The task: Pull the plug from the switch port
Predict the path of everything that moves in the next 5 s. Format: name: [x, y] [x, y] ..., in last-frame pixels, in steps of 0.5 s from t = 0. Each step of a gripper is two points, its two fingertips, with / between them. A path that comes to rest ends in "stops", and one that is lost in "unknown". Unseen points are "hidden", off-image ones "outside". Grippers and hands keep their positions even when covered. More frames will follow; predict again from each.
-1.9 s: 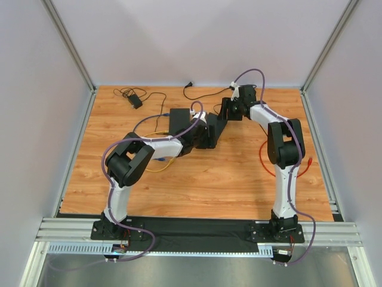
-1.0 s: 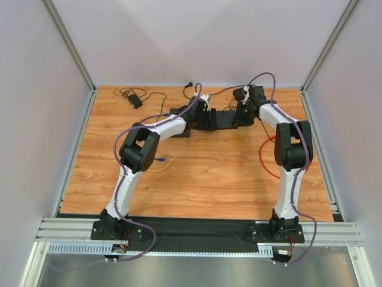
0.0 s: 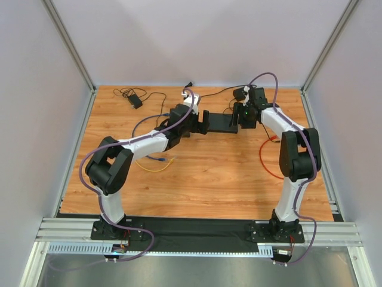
robot's left gripper: [191, 119]/[208, 123] [162, 125]/[176, 123] [149, 118]/[165, 116] [137, 126]/[150, 121] [145, 128]/[156, 123] [151, 130]/[159, 125] [158, 133]/[162, 130] [158, 100]/[163, 99] [164, 110]/[168, 109] [162, 111]/[166, 111] [166, 116]/[167, 116]
robot's right gripper: [230, 125]/[241, 127] [209, 121]/[220, 121] [176, 129]/[183, 127] [167, 121]/[169, 120] [167, 124]/[169, 123] [168, 124]/[171, 124] [169, 124]/[172, 123] [175, 124]/[178, 124] [177, 124]/[181, 124] [182, 128]/[186, 128] [186, 130]/[192, 129]

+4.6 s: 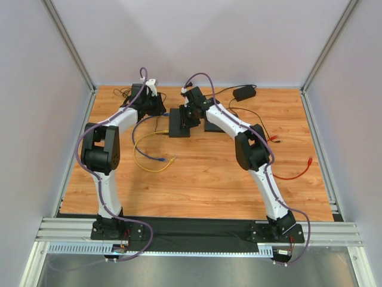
black network switch: [180, 123] [180, 123] [180, 123] [180, 123] [183, 125] [188, 128] [191, 131] [189, 133] stops
blue ethernet cable: [147, 138] [147, 138] [147, 138] [147, 138] [150, 144] [154, 155] [166, 162] stops
yellow ethernet cable: [152, 152] [152, 152] [152, 152] [152, 152] [159, 156] [170, 163] [183, 169] stops
robot's left gripper: [161, 110]/[166, 110] [167, 119]/[169, 119] [168, 122]/[174, 122] [170, 122]/[175, 122] [171, 123]/[176, 123] [177, 128]/[181, 128] [180, 132]/[186, 133] [163, 111]/[166, 111] [167, 126]/[170, 125] [168, 129]/[171, 128] [170, 129]/[174, 127]
robot's right gripper: [182, 129]/[186, 128] [188, 131]/[195, 130] [194, 122]/[201, 123] [189, 121]/[196, 122] [186, 121]/[191, 121] [191, 123]/[195, 123] [192, 125]/[197, 125] stops

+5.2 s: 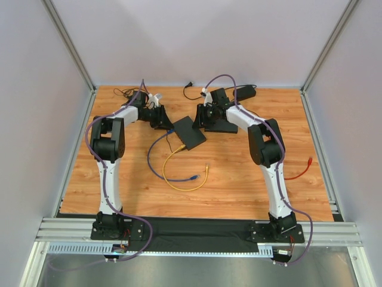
robot's right gripper: [193, 127]/[198, 127] [193, 127]/[198, 127] [193, 128]/[197, 128] [193, 128]/[197, 128] [192, 127]/[198, 127] [189, 128]/[200, 124] [178, 132]/[189, 124] [179, 134]/[190, 126] [178, 133]/[188, 125] [178, 131]/[188, 124] [178, 129]/[188, 123]

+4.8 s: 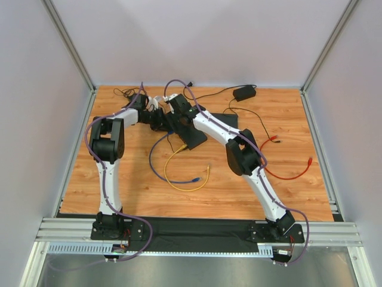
blue ethernet cable: [168, 163] [170, 164] [175, 165] stops
yellow ethernet cable: [184, 169] [186, 169] [192, 169] stops
robot's right gripper: [178, 130]/[188, 124] [178, 128]/[188, 123] [180, 125]/[190, 121] [183, 127]/[193, 123] [184, 129]/[194, 124] stops

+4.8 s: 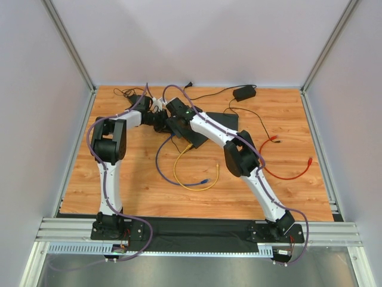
blue ethernet cable: [175, 165] [180, 168] [184, 171] [182, 170] [181, 168] [180, 168] [179, 168] [173, 167] [147, 161] [136, 158] [129, 154]
robot's left gripper: [176, 132]/[177, 132] [175, 133]/[176, 132] [174, 142]/[175, 142] [158, 135]/[162, 133] [149, 147]/[156, 145] [152, 171]/[160, 167] [154, 173]/[159, 171] [155, 174]/[155, 174] [125, 159]/[125, 159] [114, 153]/[114, 153] [105, 150]/[106, 150]
robot's right gripper: [183, 133]/[195, 125] [183, 133]/[195, 126] [185, 127]/[197, 121] [184, 126]/[196, 120] stops

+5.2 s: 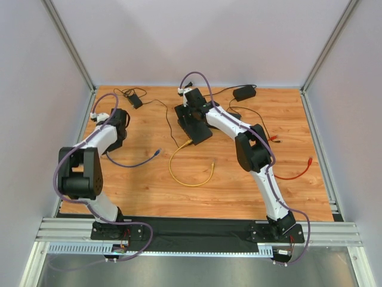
robot's left gripper: [100, 153]/[109, 149] [135, 120]/[138, 118] [173, 129]/[178, 129] [184, 137]/[188, 137] [186, 139]/[190, 139] [187, 139]/[191, 138] [189, 141]/[192, 140] stops
robot's right gripper: [182, 125]/[194, 121] [184, 127]/[196, 122] [191, 128]/[203, 123] [191, 128]/[203, 123] [191, 128]/[202, 123] [191, 128]/[202, 123] [191, 128]/[202, 123] [191, 128]/[202, 123] [190, 129]/[202, 124] [192, 134]/[204, 126] [195, 138]/[206, 130]

